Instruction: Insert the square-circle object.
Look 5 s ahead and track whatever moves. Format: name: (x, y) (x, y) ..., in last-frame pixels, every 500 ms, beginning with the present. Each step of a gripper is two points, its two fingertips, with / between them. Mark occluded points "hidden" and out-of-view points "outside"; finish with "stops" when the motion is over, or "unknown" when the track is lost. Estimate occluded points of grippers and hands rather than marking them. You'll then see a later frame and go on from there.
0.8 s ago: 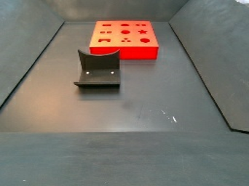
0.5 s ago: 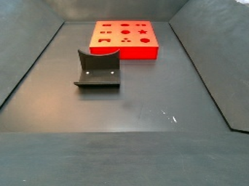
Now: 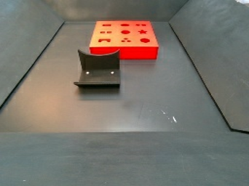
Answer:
blue two-pronged square-circle peg: hidden (131, 2) (133, 3) (136, 4) (138, 6) (138, 7) (138, 8) (140, 9) (142, 10) (142, 12) (142, 13)
robot gripper: outside outside outside outside outside outside (138, 3)/(138, 1) (141, 5)/(140, 3) (142, 6)/(142, 4) (143, 8)/(142, 6) (142, 10)/(142, 8)

